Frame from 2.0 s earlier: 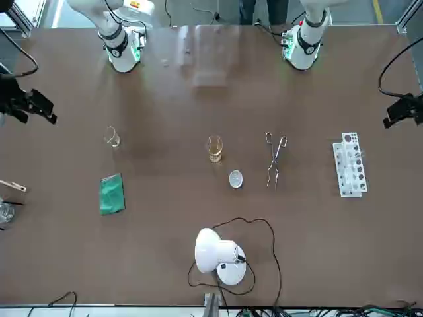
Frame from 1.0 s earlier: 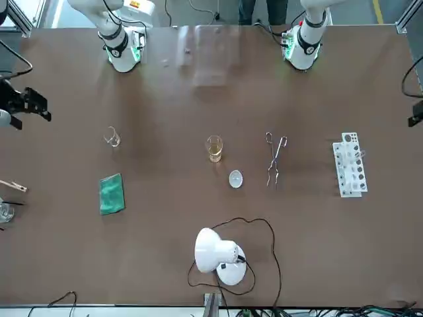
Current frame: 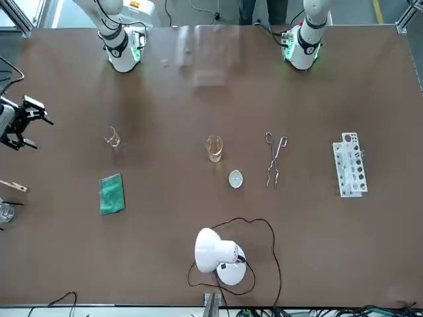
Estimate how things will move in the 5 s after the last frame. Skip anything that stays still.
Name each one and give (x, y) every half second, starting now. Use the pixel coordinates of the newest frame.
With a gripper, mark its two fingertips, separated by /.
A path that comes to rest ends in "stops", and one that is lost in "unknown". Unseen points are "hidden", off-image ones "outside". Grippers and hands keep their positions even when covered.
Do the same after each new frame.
left gripper: (53, 124)/(37, 148) (66, 126)/(55, 150) (80, 128)/(72, 153) (90, 128)/(86, 151) (97, 124)/(94, 146) (103, 124)/(100, 146) (106, 124)/(103, 146) (108, 126)/(105, 149) (112, 126)/(109, 149) (114, 127)/(111, 150) (118, 128)/(116, 151)
right gripper: outside outside outside (384, 143)/(390, 171) (371, 146)/(377, 172) (360, 149)/(365, 171) (356, 150)/(361, 169) (354, 152)/(358, 166) (354, 153)/(356, 164) stops

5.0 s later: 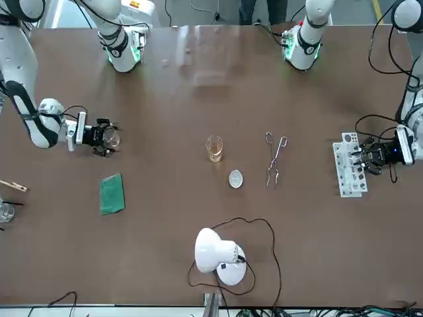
small clear glass beaker: (112, 137) (112, 137) (112, 137) (112, 137) (112, 137) (112, 137) (112, 137) (111, 137) (111, 136) (113, 138) (124, 144)
glass test tube: (354, 158) (354, 158) (354, 158) (354, 158) (358, 157) (363, 153) (367, 149) (349, 155) (325, 162) (301, 165) (277, 154)
left gripper: (118, 128)/(116, 151) (119, 128)/(116, 151) (120, 128)/(117, 151) (121, 128)/(119, 150) (121, 128)/(119, 149) (120, 128)/(118, 148) (121, 130)/(119, 147) (120, 131)/(119, 146) (119, 133)/(118, 144) (121, 136)/(120, 145) (132, 141)/(130, 151)
right gripper: (352, 154)/(354, 164) (353, 154)/(355, 162) (354, 156)/(356, 162) (355, 155)/(357, 161) (358, 153)/(362, 159) (363, 149)/(365, 155) (368, 143)/(370, 150) (348, 146)/(350, 154) (323, 153)/(323, 160) (298, 155)/(297, 163) (274, 147)/(274, 155)

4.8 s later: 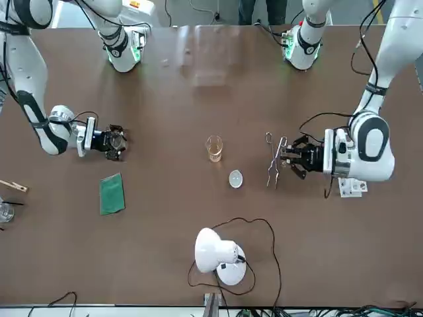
small clear glass beaker: (118, 142) (132, 147) (144, 147) (151, 148) (160, 147) (165, 147) (169, 146) (171, 144) (175, 143) (178, 144) (179, 144)
glass test tube: (285, 159) (266, 147) (252, 146) (243, 145) (240, 145) (240, 144) (240, 145) (238, 141) stops
left gripper: (127, 139)/(126, 149) (139, 144)/(137, 154) (152, 145)/(150, 155) (159, 146)/(157, 156) (168, 145)/(166, 156) (173, 145)/(171, 156) (176, 144)/(174, 155) (179, 142)/(177, 153) (183, 141)/(182, 152) (186, 142)/(185, 152) (186, 142)/(185, 152)
right gripper: (282, 151)/(281, 158) (263, 143)/(263, 150) (249, 144)/(249, 151) (239, 143)/(239, 151) (232, 138)/(231, 146) (229, 137)/(229, 144) (230, 140)/(230, 148) (227, 138)/(230, 146) (224, 138)/(229, 146) (217, 143)/(229, 150) (212, 142)/(229, 149)

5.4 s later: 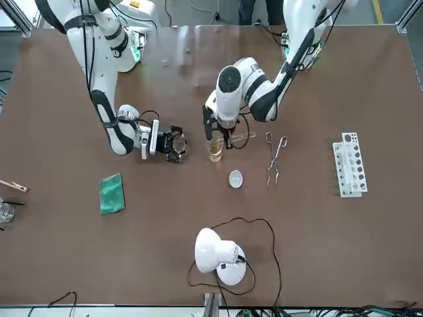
small clear glass beaker: (179, 144) (179, 144) (179, 144) (179, 144) (179, 144) (179, 144) (180, 144) (181, 143) (189, 136) (200, 127) (204, 123)
glass test tube: (237, 137) (237, 137) (236, 137) (237, 138) (237, 136) (239, 137) (259, 148) (302, 172) (336, 172) (345, 157) (354, 151)
left gripper: (186, 142)/(185, 152) (186, 142)/(185, 152) (186, 142)/(185, 152) (186, 142)/(185, 152) (186, 142)/(185, 152) (186, 142)/(185, 152) (187, 142)/(186, 152) (188, 141)/(187, 151) (197, 132)/(196, 143) (208, 122)/(207, 133) (212, 118)/(211, 128)
right gripper: (210, 140)/(229, 147) (207, 139)/(228, 146) (204, 139)/(226, 146) (202, 140)/(226, 147) (200, 139)/(225, 145) (204, 144)/(229, 148) (231, 160)/(251, 164) (283, 182)/(295, 190) (322, 169)/(325, 177) (343, 151)/(344, 158) (354, 143)/(355, 150)

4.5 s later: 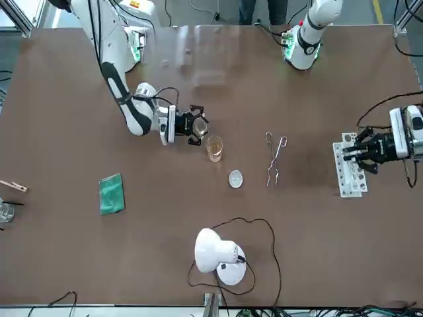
small clear glass beaker: (200, 127) (204, 123) (208, 120) (210, 120) (213, 120) (214, 122) (214, 125) (215, 127) stops
glass test tube: (345, 157) (354, 151) (363, 145) (364, 149) (364, 154) (364, 156) (364, 155) (364, 155) (364, 153) (362, 154) (358, 157)
left gripper: (208, 122)/(207, 133) (212, 118)/(211, 128) (217, 114)/(215, 124) (219, 114)/(217, 124) (221, 114)/(219, 124) (222, 116)/(220, 125) (223, 119)/(220, 128) (224, 121)/(221, 128) stops
right gripper: (343, 151)/(344, 158) (354, 143)/(355, 150) (366, 135)/(367, 142) (366, 140)/(368, 148) (367, 146)/(369, 153) (367, 149)/(369, 156) (365, 148)/(368, 156) (365, 148)/(367, 155) (364, 146)/(367, 153) (361, 148)/(364, 155) (357, 153)/(361, 159)

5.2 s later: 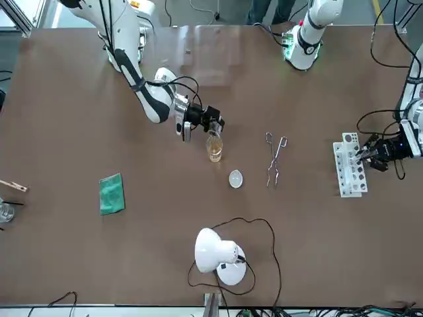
small clear glass beaker: (215, 129) (215, 130) (215, 131) (215, 131) (215, 131) (215, 131) (215, 130) (215, 130) (214, 130) (212, 133) (210, 137)
left gripper: (224, 123)/(221, 129) (224, 123)/(221, 129) (224, 124)/(222, 130) (225, 125)/(222, 130) (225, 125)/(222, 130) (225, 126)/(223, 129) (225, 126)/(223, 128) (224, 128)/(222, 129) (223, 127)/(221, 130) (221, 127)/(218, 133) (219, 131)/(213, 141)
right gripper: (356, 154)/(360, 160) (354, 154)/(357, 161) (354, 156)/(356, 163) (355, 151)/(360, 169) (369, 145)/(379, 171) (389, 137)/(400, 164) (395, 127)/(405, 160) (384, 125)/(399, 161) (364, 121)/(386, 148) (348, 120)/(376, 136) (358, 137)/(388, 143)

